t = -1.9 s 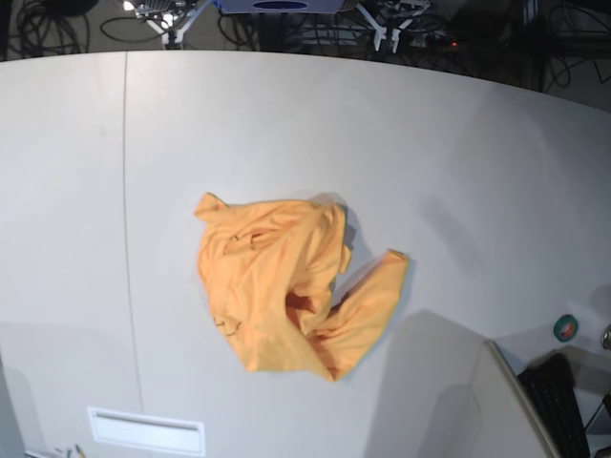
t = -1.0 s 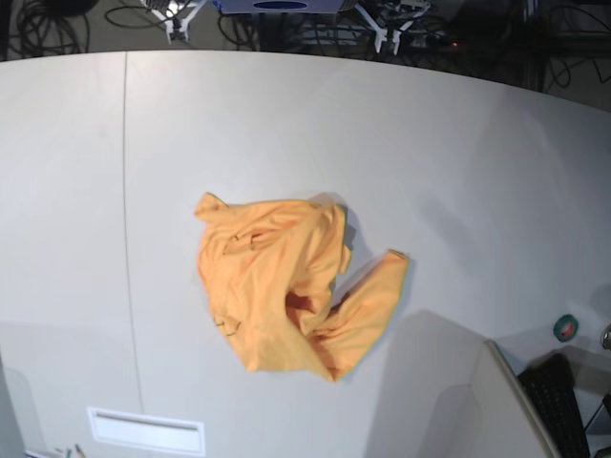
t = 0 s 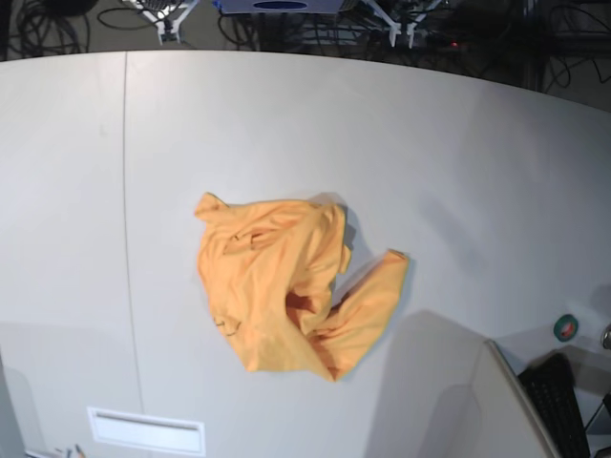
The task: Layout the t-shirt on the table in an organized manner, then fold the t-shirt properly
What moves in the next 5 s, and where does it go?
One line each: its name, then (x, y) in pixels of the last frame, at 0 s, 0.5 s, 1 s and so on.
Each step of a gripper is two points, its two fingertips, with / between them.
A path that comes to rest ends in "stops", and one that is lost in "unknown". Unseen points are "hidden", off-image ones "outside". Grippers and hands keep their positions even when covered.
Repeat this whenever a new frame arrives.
orange t-shirt: (290, 284) (290, 284) (290, 284) (290, 284) (290, 284) (290, 284) (285, 284) (268, 288) (256, 293) (252, 296) (275, 295)
robot's left gripper: (388, 8)/(387, 8) outside (443, 5)/(442, 5) (435, 143)/(435, 143) (414, 173)/(399, 175) (452, 168)/(412, 174) (452, 172)/(412, 178) (450, 172)/(410, 178) (414, 263)/(393, 265) (389, 278)/(389, 278) (459, 204)/(459, 204)
robot's right gripper: (177, 4)/(176, 4) outside (130, 15)/(129, 15) (129, 214)/(111, 213) (185, 255)/(154, 262) (227, 307)/(199, 309) (215, 292)/(215, 292) (159, 359)/(158, 359) (151, 391)/(150, 391) (133, 404)/(133, 404) (205, 456)/(204, 456)

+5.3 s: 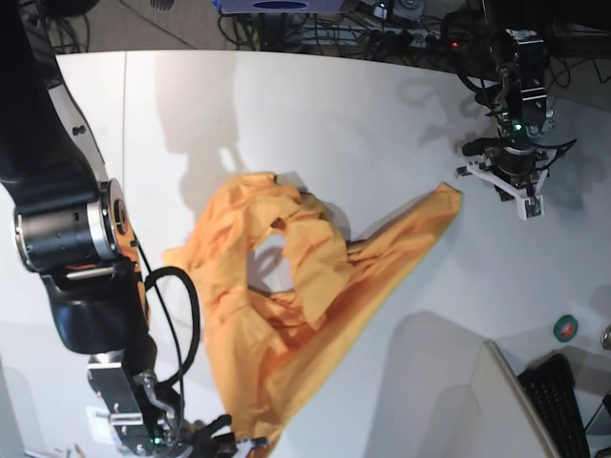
orange t-shirt: (288, 294) (290, 289) (290, 290) (290, 290) (284, 289) (281, 288) (280, 288) (276, 287) (271, 270) (272, 258) (276, 261)
robot's left gripper: (502, 197)/(501, 197) (471, 213)/(471, 213) (452, 207)/(452, 207) (471, 206)/(471, 206) (488, 218)/(488, 218) (453, 244)/(453, 244) (365, 213)/(305, 205) (319, 229)/(295, 227) (397, 214)/(393, 213) (468, 221)/(464, 221) (465, 221)/(461, 221)
robot's right gripper: outside (191, 358)/(149, 363) (247, 239)/(208, 241) (265, 234)/(228, 233) (209, 232)/(208, 232) (154, 273)/(153, 273) (153, 274)/(152, 274) (145, 274)/(144, 274) (97, 259)/(96, 259) (102, 325)/(101, 324) (84, 305)/(59, 288)

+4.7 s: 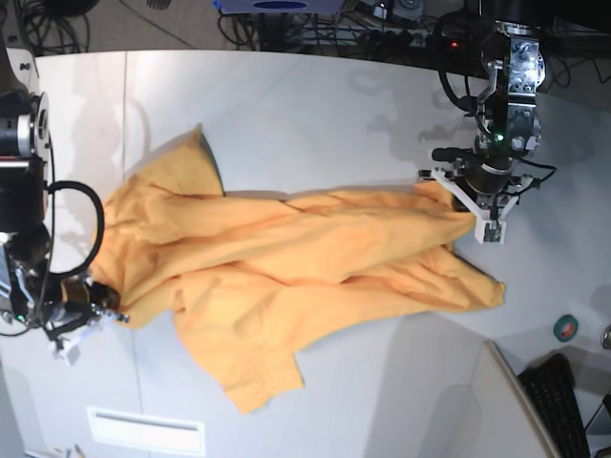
orange t-shirt: (277, 261) (275, 261) (274, 261) (270, 256) (267, 257) (267, 256) (270, 253) (271, 252) (271, 252) (275, 244) (281, 233)
robot's left gripper: (467, 214)/(463, 214) (460, 218)/(457, 218) (461, 218)/(458, 218) (460, 214)/(457, 214) (440, 257)/(436, 257) (406, 210)/(398, 207) (408, 191)/(371, 179) (430, 135)/(397, 133) (408, 174)/(377, 175) (468, 140)/(467, 140) (501, 124)/(500, 124)
robot's right gripper: (110, 310)/(108, 309) (104, 258)/(78, 240) (150, 185)/(127, 166) (152, 174)/(152, 173) (121, 205)/(121, 205) (105, 222)/(105, 221) (104, 222)/(104, 221) (105, 223)/(105, 223) (105, 223)/(104, 223) (106, 210)/(105, 210) (110, 171)/(109, 171)

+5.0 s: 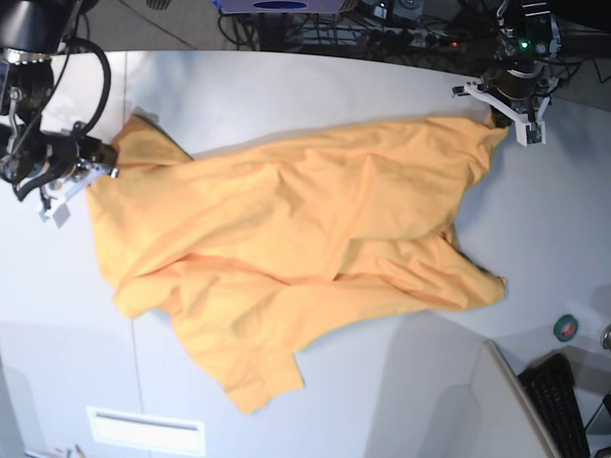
orange t-shirt: (281, 233) (277, 277) (271, 271) (274, 267) (278, 265) (280, 265) (281, 264) (281, 264) (281, 264) (292, 263) (315, 250)
robot's left gripper: (501, 124)/(500, 124) (504, 276)/(503, 276) (466, 272)/(465, 272) (473, 194)/(472, 194) (465, 206)/(429, 212) (504, 164)/(459, 170) (467, 166)/(466, 166) (452, 187)/(451, 187) (453, 206)/(452, 206) (492, 178)/(492, 178) (512, 142)/(511, 142)
robot's right gripper: (110, 171)/(109, 171) (83, 270)/(82, 270) (78, 264)/(77, 264) (84, 239)/(84, 239) (99, 255)/(98, 255) (93, 259)/(92, 259) (94, 256)/(93, 255) stops

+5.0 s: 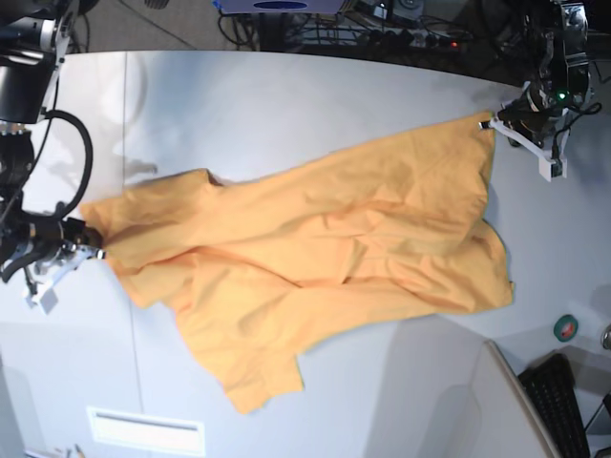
robot's left gripper: (512, 142)/(511, 142) (509, 142)/(508, 142) (504, 105)/(474, 114) (492, 127)/(467, 137) (468, 131)/(467, 131) (480, 128)/(463, 137) (492, 129)/(477, 140) (491, 129)/(477, 139) (476, 130)/(465, 137) (472, 128)/(471, 128) (505, 152)/(504, 153)
robot's right gripper: (96, 255)/(95, 255) (96, 255)/(95, 255) (96, 255)/(95, 255) (96, 255)/(95, 255) (96, 253)/(95, 253) (96, 252)/(96, 252) (96, 252)/(95, 252) (96, 252)/(96, 252) (96, 252)/(95, 252) (97, 240)/(97, 240) (81, 209)/(81, 209)

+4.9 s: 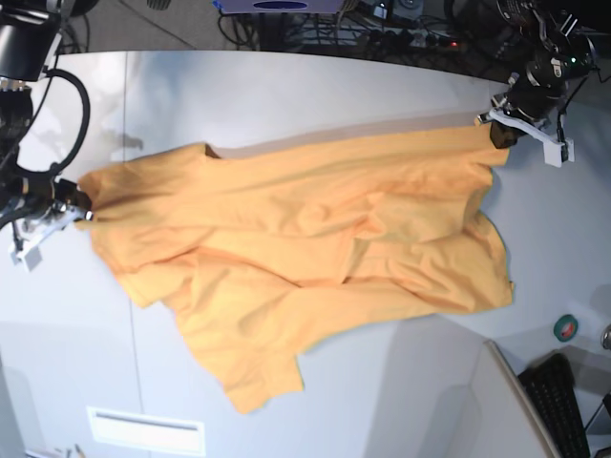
orange t-shirt: (305, 242) (305, 243) (315, 248) (284, 250) (275, 336) (251, 415) (200, 423) (226, 335) (230, 280) stops
robot's left gripper: (500, 142)/(499, 142) (506, 164)/(505, 165) (514, 165)/(512, 165) (501, 207)/(500, 207) (453, 398)/(452, 399) outside outside (441, 268)/(439, 269) (436, 199)/(434, 199) (434, 178)/(433, 178) (433, 178)/(432, 178)
robot's right gripper: (83, 219)/(82, 219) (108, 251)/(107, 251) (138, 283)/(138, 283) (55, 215)/(54, 214) (40, 383)/(40, 383) outside outside (33, 242)/(33, 242) (43, 192)/(43, 192) (42, 187)/(34, 178) (32, 153)/(15, 140)

